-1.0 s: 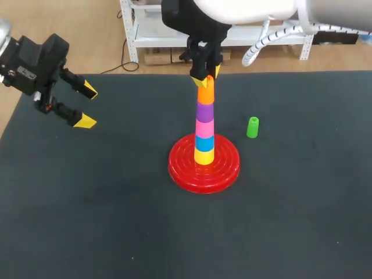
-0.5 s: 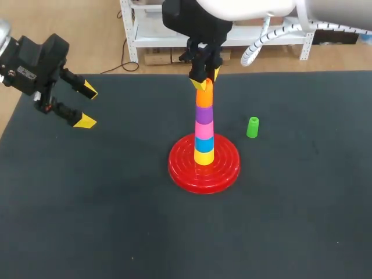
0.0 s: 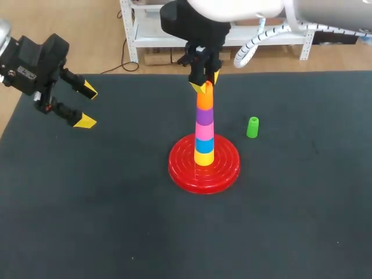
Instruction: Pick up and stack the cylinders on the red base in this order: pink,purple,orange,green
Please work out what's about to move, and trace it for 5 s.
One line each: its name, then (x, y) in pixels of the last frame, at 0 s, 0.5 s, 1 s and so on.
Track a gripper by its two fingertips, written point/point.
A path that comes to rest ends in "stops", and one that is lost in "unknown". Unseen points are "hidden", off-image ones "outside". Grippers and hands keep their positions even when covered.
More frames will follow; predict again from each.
robot's right gripper: (203, 92)/(210, 85) (207, 55)/(233, 37) (245, 70)/(280, 54) (248, 81)/(282, 68) (246, 80)/(280, 67) (250, 109)/(280, 100) (246, 119)/(274, 108) (244, 120)/(273, 108) (241, 116)/(270, 105) (243, 126)/(270, 113) (241, 126)/(268, 115)

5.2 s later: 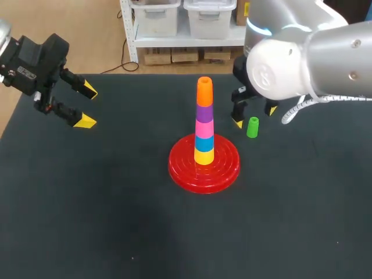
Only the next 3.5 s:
green cylinder: (253, 127) (253, 127) (253, 128) (256, 109) (251, 63) (234, 54) (220, 64) (211, 71)
robot's right gripper: (240, 126)/(267, 114) (248, 123)/(259, 119) (250, 122)/(257, 119) (252, 103)/(260, 99) (246, 55)/(254, 51) (231, 38)/(237, 32) (214, 58)/(220, 51) (205, 67)/(210, 60)

